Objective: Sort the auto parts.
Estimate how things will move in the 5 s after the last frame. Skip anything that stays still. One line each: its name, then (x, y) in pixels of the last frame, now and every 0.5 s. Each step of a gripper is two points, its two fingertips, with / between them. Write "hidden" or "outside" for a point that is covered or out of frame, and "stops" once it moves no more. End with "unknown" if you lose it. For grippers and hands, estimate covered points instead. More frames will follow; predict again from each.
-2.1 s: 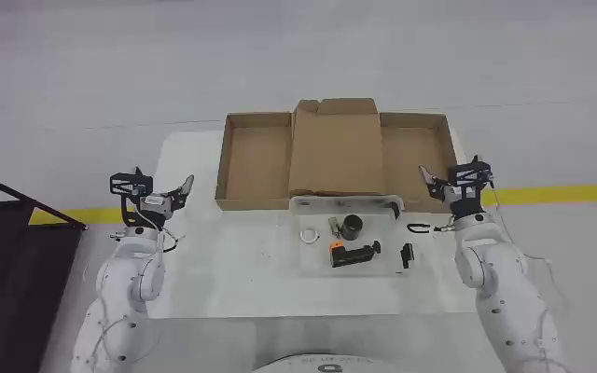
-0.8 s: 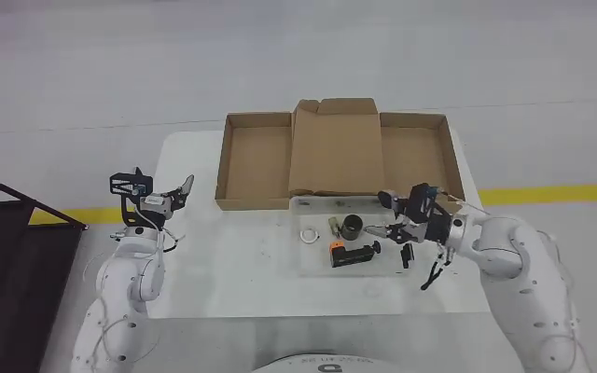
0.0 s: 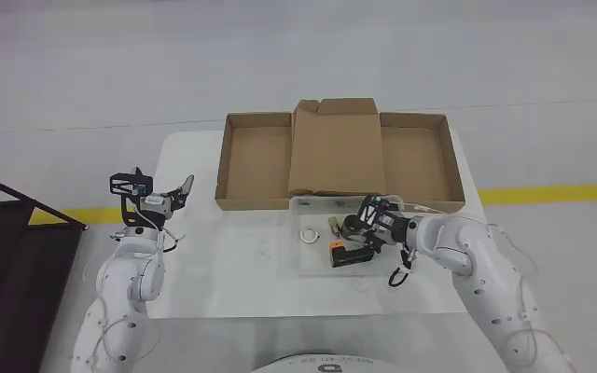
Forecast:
black metal cylinder: (352, 227) (352, 227) (351, 225) (358, 216) (396, 177) (401, 173) (405, 170) (409, 166) stops
small brass fitting: (335, 227) (335, 227) (332, 228) (328, 229) (323, 229) stops
robot's right gripper: (348, 243)/(366, 202) (346, 236)/(360, 205) (344, 234)/(353, 212) (344, 230)/(352, 209) (395, 186)/(406, 165) (407, 147)/(422, 141) (400, 151)/(421, 144) (392, 172)/(423, 143) (376, 210)/(397, 166) (365, 245)/(374, 194) (358, 252)/(361, 208)

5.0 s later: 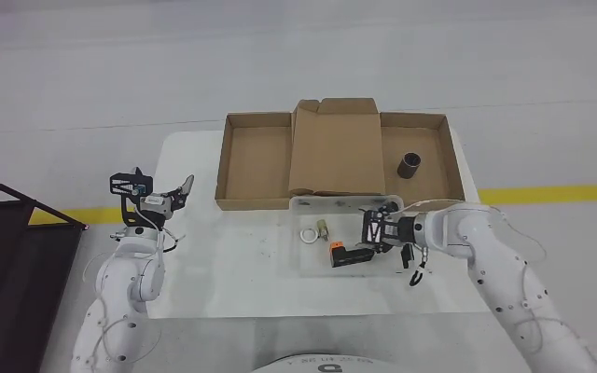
robot's right gripper: (358, 252)/(361, 208) (356, 259)/(356, 219) (356, 258)/(359, 207) (358, 265)/(359, 217) (353, 256)/(356, 213) (360, 268)/(360, 220) (355, 260)/(358, 212) (364, 271)/(363, 220) (359, 266)/(361, 218) (351, 264)/(351, 232) (344, 265)/(344, 238)

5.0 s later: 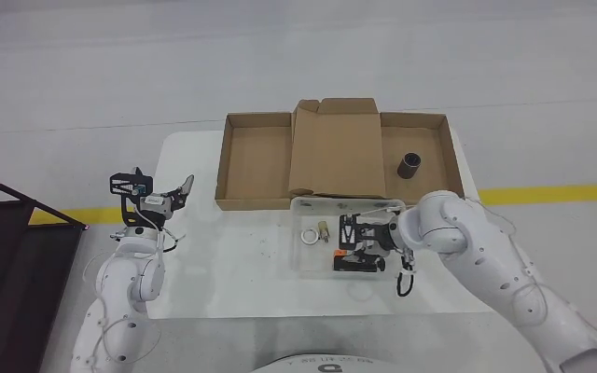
black and orange part: (357, 263) (357, 263) (355, 256) (354, 250) (353, 242) (351, 232) (369, 216) (399, 154) (420, 138) (431, 143) (432, 146)
robot's right gripper: (344, 265)/(344, 238) (343, 273)/(342, 235) (342, 266)/(345, 226) (342, 263)/(347, 221) (344, 252)/(348, 226) (345, 240)/(347, 223) (357, 241)/(358, 224) (386, 173)/(390, 158) (409, 139)/(421, 132) (424, 140)/(436, 136) (423, 145)/(436, 142)

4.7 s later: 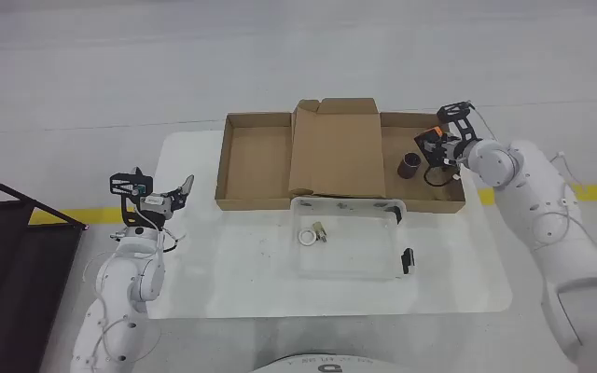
black and orange part: (433, 147) (432, 145) (410, 142) stops
robot's left gripper: (133, 170)/(195, 177) (133, 170)/(195, 177) (133, 170)/(195, 177) (133, 170)/(195, 177) (185, 151)/(244, 183) (271, 179)/(308, 230) (312, 203)/(338, 254) (313, 207)/(338, 254) (312, 205)/(336, 249) (314, 210)/(337, 254) (321, 222)/(333, 246)
robot's right gripper: (424, 144)/(437, 141) (419, 139)/(441, 134) (421, 122)/(455, 104) (432, 128)/(462, 99) stops

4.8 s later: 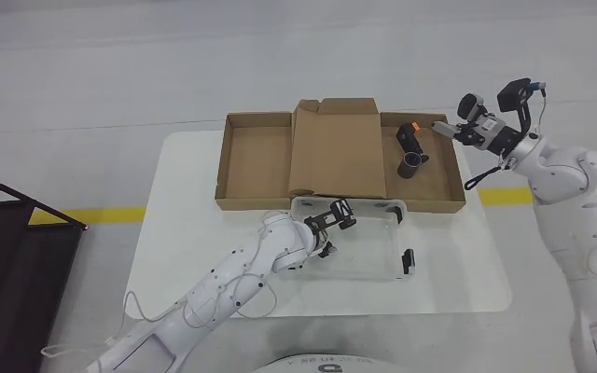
small brass fitting: hidden hidden (329, 219) (298, 198) (265, 179) (272, 175) (275, 172) (279, 168) (285, 164) stops
robot's left gripper: (319, 218)/(335, 252) (323, 218)/(334, 240) (328, 207)/(341, 231) (284, 177)/(301, 199) (255, 167)/(275, 182) (261, 165)/(282, 181) (251, 145)/(292, 175) (283, 172)/(310, 223) (333, 202)/(327, 259) (323, 202)/(315, 254) (319, 205)/(314, 243)

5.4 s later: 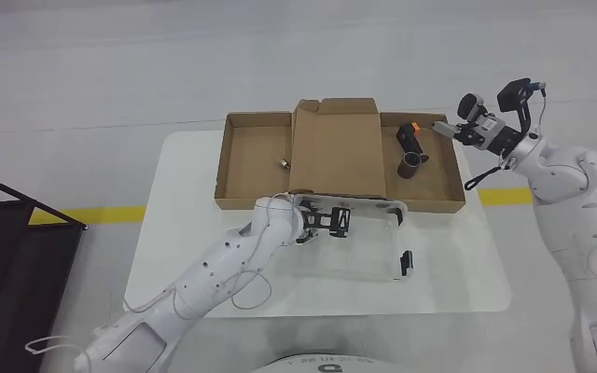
robot's left gripper: (316, 200)/(311, 239) (331, 211)/(326, 246) (317, 204)/(314, 230) (322, 205)/(318, 237) (326, 212)/(322, 243) (326, 224)/(324, 237) (333, 227)/(333, 228) (312, 197)/(312, 198) (256, 168)/(257, 169) (251, 172)/(251, 173) (236, 150)/(263, 186)

